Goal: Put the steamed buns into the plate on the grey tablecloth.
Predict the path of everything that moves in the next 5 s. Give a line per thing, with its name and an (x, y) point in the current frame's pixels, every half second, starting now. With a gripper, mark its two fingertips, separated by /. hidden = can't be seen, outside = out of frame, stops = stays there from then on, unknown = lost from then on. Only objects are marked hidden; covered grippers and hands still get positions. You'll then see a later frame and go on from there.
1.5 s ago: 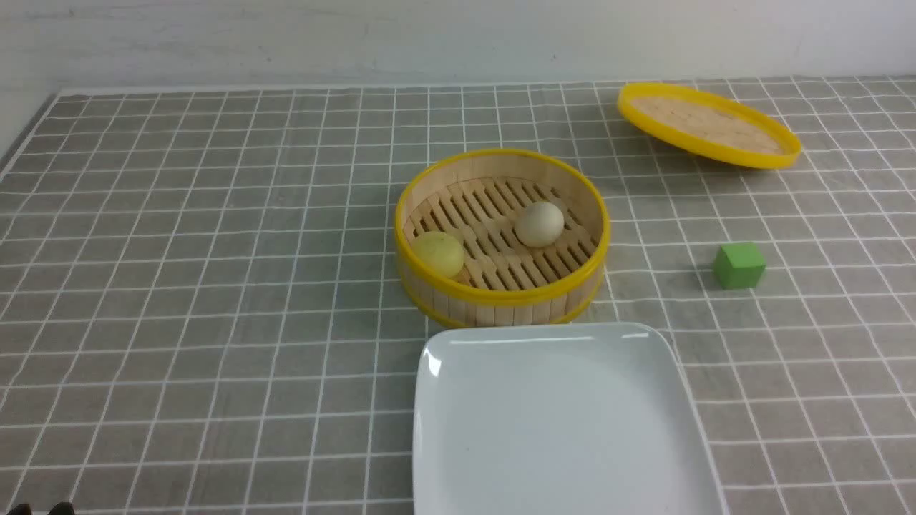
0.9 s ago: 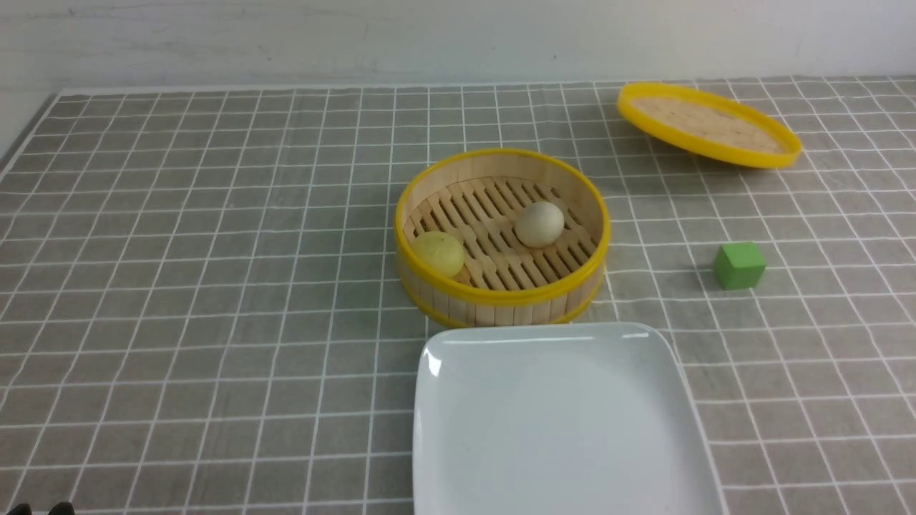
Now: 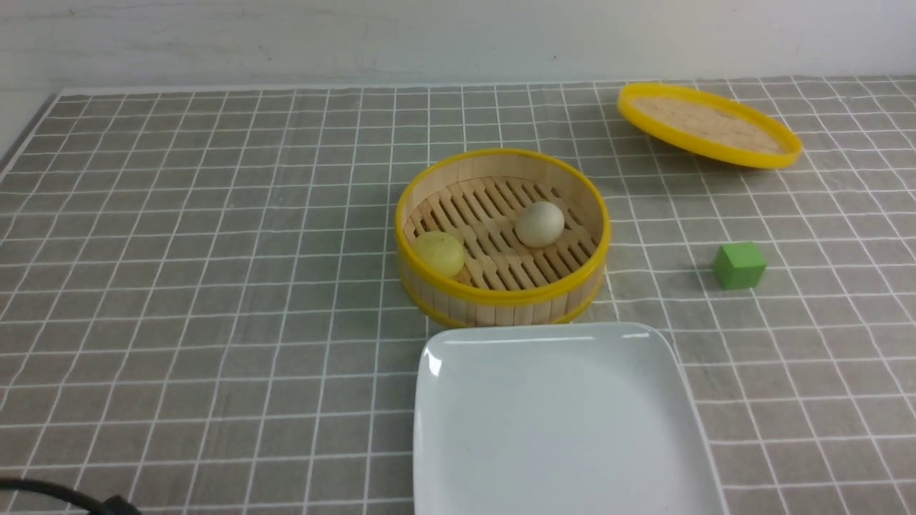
white steamed bun: (540, 223) (540, 223) (540, 223) (540, 223) (540, 223) (571, 178) (615, 212) (611, 466) (651, 466) (634, 471) (634, 471)
robot's left gripper: outside/(111, 513) (138, 510)/(137, 487) outside outside outside outside outside (183, 507)/(205, 494) (216, 367)/(247, 356) (399, 226)/(429, 223) (437, 224)/(482, 227)
robot's right gripper: outside outside outside (644, 255)/(654, 254) (532, 216)/(568, 204) (564, 195)/(566, 195) (621, 282)/(624, 281) (597, 433)/(640, 415) (785, 377)/(786, 377) outside outside

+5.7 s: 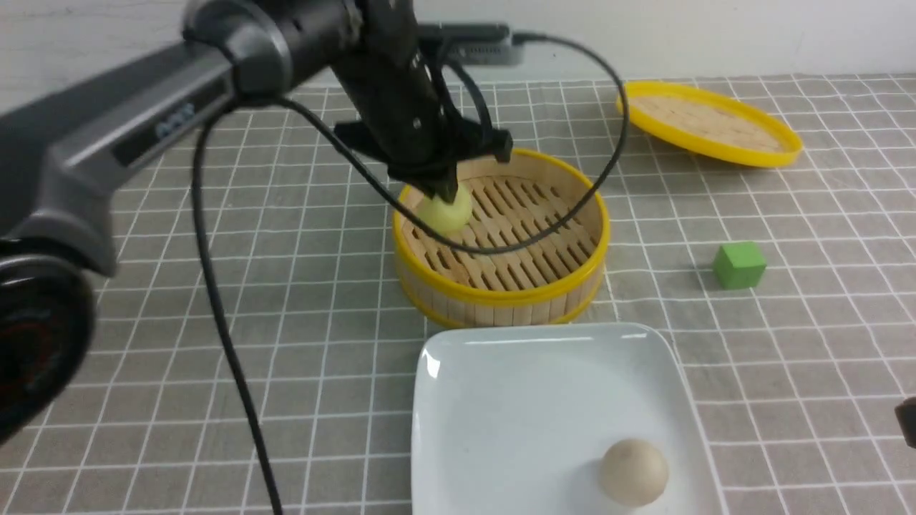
yellow steamed bun: (445, 210) (485, 385) (510, 505) stops
robot's left gripper: (447, 196)/(449, 196) (450, 334)/(453, 334) (498, 430)/(545, 448) (524, 356)/(552, 366) (532, 353)/(532, 353) (523, 328)/(523, 328) (331, 153)/(331, 154) (89, 149)/(90, 149) outside (31, 261)/(35, 262) (40, 251)/(44, 252)
robot's right gripper: (904, 421)/(907, 419) outside outside outside outside outside outside outside outside outside outside

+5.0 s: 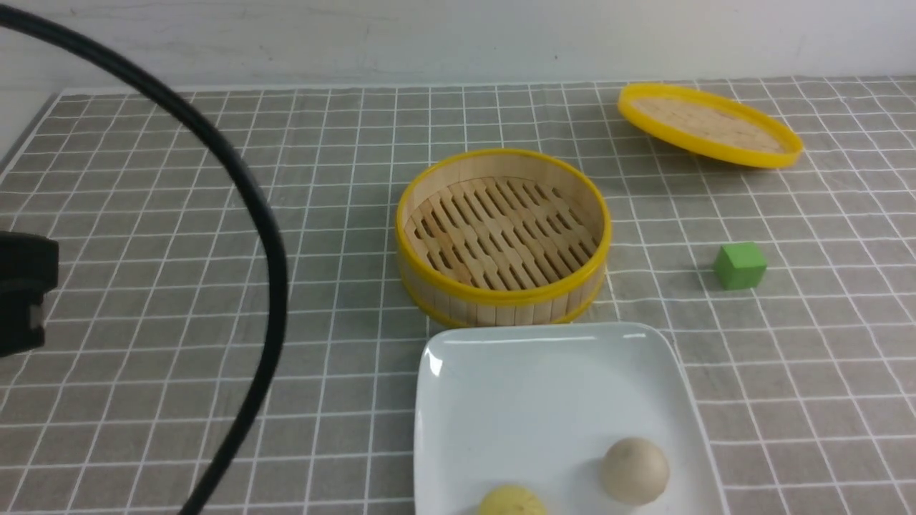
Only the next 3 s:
robot's left gripper: (40, 251)/(44, 252) (50, 454)/(54, 455) (250, 438)/(254, 440) (198, 471)/(204, 473) outside outside outside

